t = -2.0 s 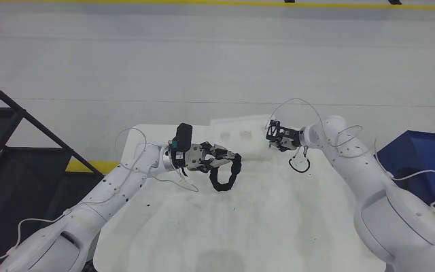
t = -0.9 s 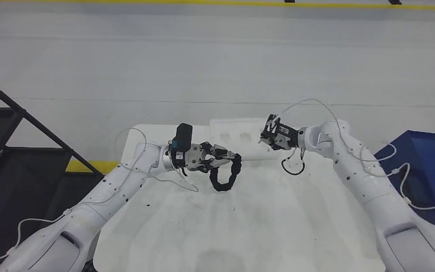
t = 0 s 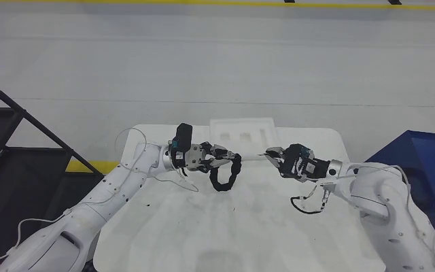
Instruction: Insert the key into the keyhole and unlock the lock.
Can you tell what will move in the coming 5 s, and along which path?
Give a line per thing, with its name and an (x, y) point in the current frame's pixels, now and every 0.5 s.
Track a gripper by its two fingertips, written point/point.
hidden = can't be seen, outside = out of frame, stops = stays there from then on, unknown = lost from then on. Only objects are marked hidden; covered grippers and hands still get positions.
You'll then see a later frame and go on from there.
black chain lock: (226, 171) (226, 171) (228, 170) (232, 165) (234, 165) (235, 168) stops
silver key with ring: (265, 154) (262, 159) (260, 154) (251, 154) (250, 155) (249, 161) (248, 158) (248, 157) (248, 155) stops
robot's left gripper: (230, 155)/(230, 157) (230, 155)/(230, 157) (234, 153)/(234, 154) (238, 151)/(238, 153) stops
robot's right gripper: (264, 155)/(264, 154) (261, 160)/(262, 159) (259, 153)/(260, 153) (251, 154)/(251, 153) (251, 155)/(251, 154) (249, 160)/(249, 160) (248, 157)/(248, 156) (248, 157)/(248, 156) (249, 154)/(249, 153) stops

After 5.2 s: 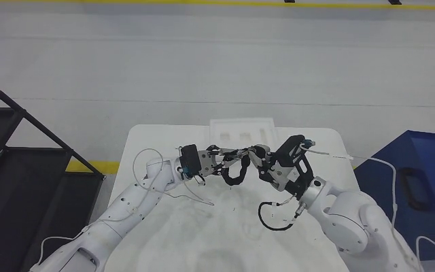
black chain lock: (235, 168) (235, 167) (234, 167) (233, 170) (227, 176) (226, 181) (227, 183) stops
silver key with ring: (247, 152) (246, 152) (244, 151) (246, 152) (251, 163) (254, 169) stops
robot's left gripper: (239, 152)/(240, 154) (239, 150)/(239, 152) (240, 152)/(240, 153) (238, 152)/(238, 153) (239, 164)/(239, 166) (242, 168)/(242, 169) stops
robot's right gripper: (248, 152)/(248, 151) (245, 154)/(246, 153) (242, 156)/(243, 156) (244, 190)/(264, 146) (256, 203)/(266, 152) (258, 203)/(266, 151) (259, 197)/(262, 150) (254, 182)/(255, 165) (250, 175)/(251, 168) (250, 171)/(251, 170) (251, 169)/(252, 168)

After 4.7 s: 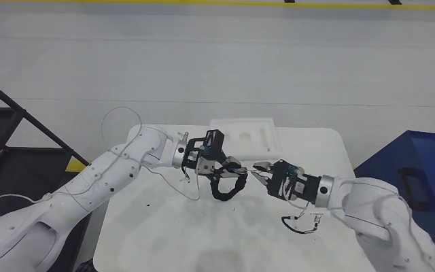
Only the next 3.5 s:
black chain lock: (228, 184) (226, 185) (227, 188) (226, 192) (225, 202) stops
silver key with ring: (255, 171) (254, 170) (254, 174) (258, 187) (259, 208) stops
robot's left gripper: (242, 171)/(241, 173) (243, 170)/(242, 171) (242, 171)/(241, 172) (244, 185)/(244, 186) (250, 199)/(248, 216) (244, 150)/(244, 187) (220, 103)/(224, 143) (216, 86)/(222, 122)
robot's right gripper: (251, 171)/(251, 169) (250, 170)/(251, 168) (249, 179)/(257, 165) (266, 195)/(289, 153) (271, 201)/(292, 158) (267, 196)/(279, 153) (272, 162)/(279, 120) (272, 139)/(278, 96)

